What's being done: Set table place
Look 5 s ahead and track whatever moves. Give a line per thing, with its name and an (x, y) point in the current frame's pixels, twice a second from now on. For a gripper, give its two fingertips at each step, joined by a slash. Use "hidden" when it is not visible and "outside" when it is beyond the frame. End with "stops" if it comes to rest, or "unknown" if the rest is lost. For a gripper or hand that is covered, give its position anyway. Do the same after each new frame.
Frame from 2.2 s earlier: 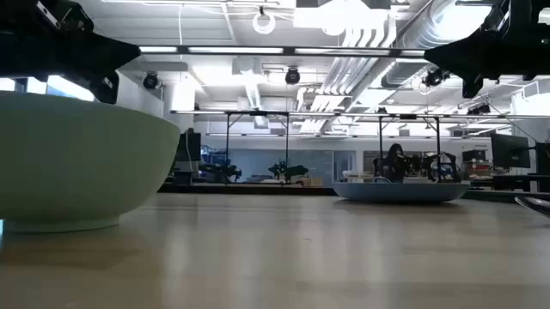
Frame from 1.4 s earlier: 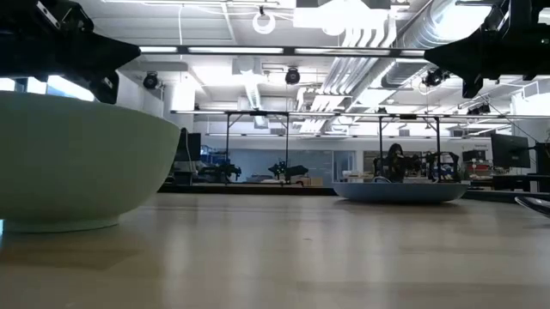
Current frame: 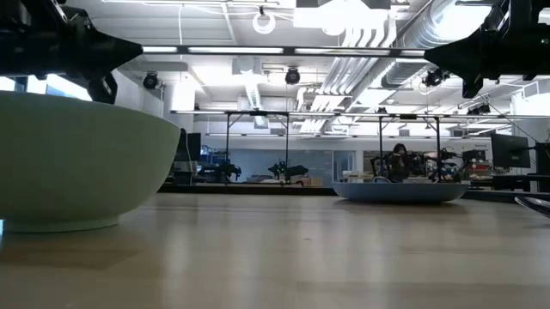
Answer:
blue plate: (400, 192) (400, 192) (400, 192) (400, 192) (400, 192) (400, 192) (400, 192) (400, 192) (400, 192) (398, 192) (390, 189)
robot's left gripper: (143, 49)/(143, 49) (147, 55)/(147, 55) (146, 54)/(146, 54) (158, 34)/(158, 34) (187, 47)/(187, 47) (189, 49)/(189, 49) stops
robot's right gripper: (424, 55)/(424, 55) (423, 59)/(423, 59) (423, 56)/(423, 56) (427, 51)/(427, 51) (460, 99)/(462, 99) (458, 127)/(468, 128) (445, 163)/(456, 163) (444, 183)/(454, 183) (442, 190)/(452, 190) (442, 200)/(449, 200) (437, 194)/(437, 194)

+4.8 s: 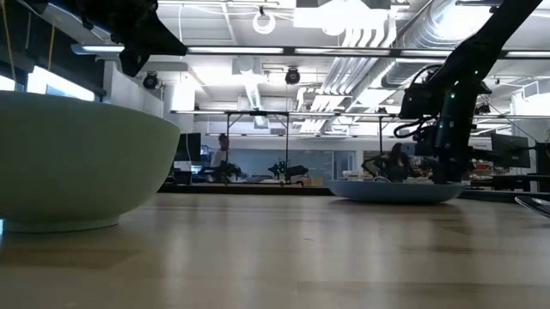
blue plate: (394, 191) (382, 185) (359, 182) (335, 179) (320, 180) (318, 187) (316, 194) (313, 196) (311, 197) (303, 197) (302, 197)
robot's left gripper: (187, 52)/(187, 52) (187, 52)/(187, 52) (187, 52)/(187, 52) (187, 52)/(187, 52) (187, 52)/(187, 52) (184, 56)/(184, 56) (184, 56)/(184, 56) (184, 56)/(184, 56) (183, 59)/(183, 58) (178, 62)/(178, 62) (141, 59)/(141, 59)
robot's right gripper: (442, 197)/(442, 197) (425, 180)/(425, 180) (414, 172)/(414, 172) (394, 166)/(394, 166) (359, 177)/(359, 177) (352, 187)/(352, 187) (359, 192)/(359, 192) (353, 199)/(353, 199) (351, 199)/(357, 200) (345, 162)/(351, 162) (332, 98)/(338, 100)

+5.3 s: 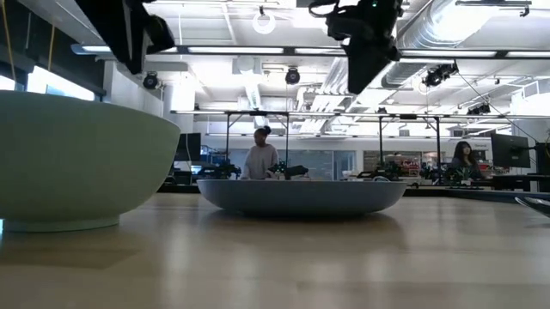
light green bowl: (73, 160) (73, 160) (73, 160) (65, 160) (90, 105) (185, 94) (281, 98) (312, 109) (309, 152) (303, 162) (303, 165)
robot's left gripper: (138, 76)/(128, 67) (129, 130)/(111, 121) (120, 165)/(102, 161) (101, 178)/(94, 177) (124, 141)/(124, 141) (240, 83)/(240, 83) (283, 115)/(283, 115) (302, 123)/(302, 123) (300, 155)/(300, 155) (296, 158)/(296, 158) (297, 170)/(297, 170)
robot's right gripper: (350, 93)/(354, 94) (356, 83)/(360, 85) (358, 76)/(361, 78) (357, 76)/(361, 77) (357, 76)/(361, 77) (368, 61)/(373, 64) (397, 30)/(403, 34) (406, 31)/(411, 34) stops

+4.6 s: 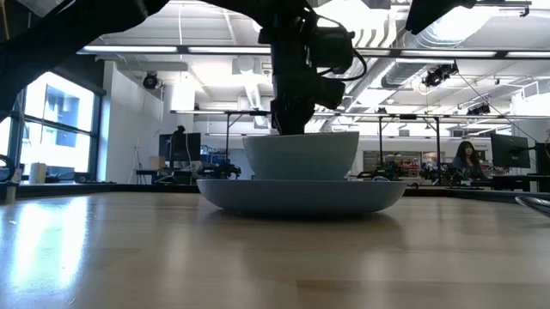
robot's left gripper: (295, 159)/(295, 159) (295, 171)/(295, 171) (289, 172)/(290, 171) (290, 161)/(292, 156) (299, 91)/(305, 84) (284, 63)/(290, 54) (247, 54)/(238, 46) (174, 72)/(160, 62) (177, 51)/(166, 37) (180, 50)/(170, 35) (180, 50)/(171, 35)
robot's right gripper: (406, 31)/(412, 35) (406, 31)/(412, 35) (406, 31)/(412, 35) (406, 31)/(412, 34) (425, 38)/(431, 41) (454, 20)/(458, 24) outside outside outside outside outside

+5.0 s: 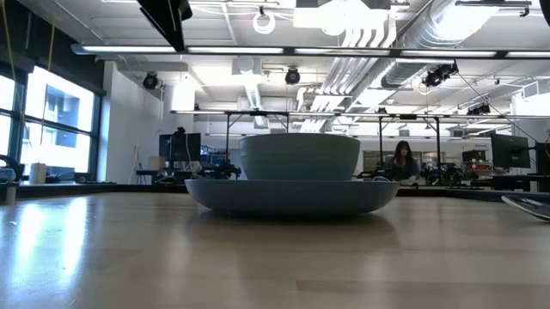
metal spoon with wooden handle: (530, 207) (516, 166) (463, 143) (411, 120) (354, 103) (317, 94) (344, 102) (375, 112) (360, 95) (352, 89) (351, 108)
robot's right gripper: outside outside (475, 18)/(476, 19) (415, 78)/(415, 79) (380, 86)/(380, 87) (354, 83)/(355, 84) (373, 94)/(373, 95) (415, 108)/(415, 109) (398, 91)/(398, 92) (392, 74)/(393, 75) (385, 92)/(385, 93)

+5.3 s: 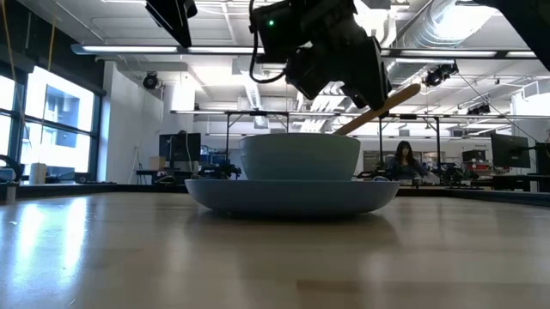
metal spoon with wooden handle: (345, 130) (343, 134) (344, 140) (344, 142) (346, 144) stops
robot's right gripper: (381, 112)/(381, 113) (375, 117)/(376, 118) (377, 124)/(378, 124) (377, 127)/(377, 128) (381, 132)/(381, 132) (379, 130)/(383, 133) (381, 126)/(384, 130) (383, 125)/(386, 129) (383, 122)/(386, 127) (375, 127)/(378, 132) (382, 126)/(385, 130)

